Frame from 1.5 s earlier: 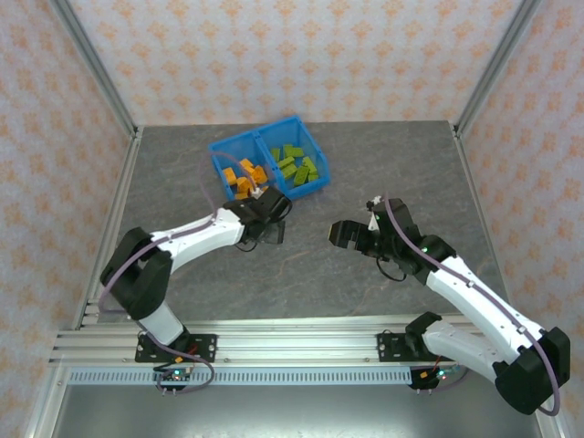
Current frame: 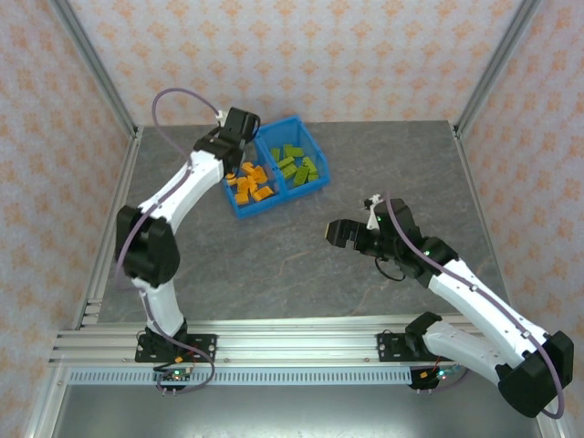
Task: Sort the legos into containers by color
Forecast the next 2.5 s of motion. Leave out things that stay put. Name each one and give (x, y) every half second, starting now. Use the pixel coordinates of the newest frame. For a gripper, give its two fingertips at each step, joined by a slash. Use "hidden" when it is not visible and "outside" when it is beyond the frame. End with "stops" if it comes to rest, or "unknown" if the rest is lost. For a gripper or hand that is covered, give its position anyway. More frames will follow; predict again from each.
robot's left gripper: (232, 150)/(243, 148) (229, 163)/(246, 160) (196, 157)/(226, 147) (166, 225)/(202, 221) (165, 221)/(199, 217) (173, 209)/(205, 205)
robot's right gripper: (330, 231)/(357, 237) (331, 229)/(358, 234) (358, 216)/(391, 222) (419, 222)/(452, 237) (405, 207)/(435, 219) (403, 202)/(433, 213)

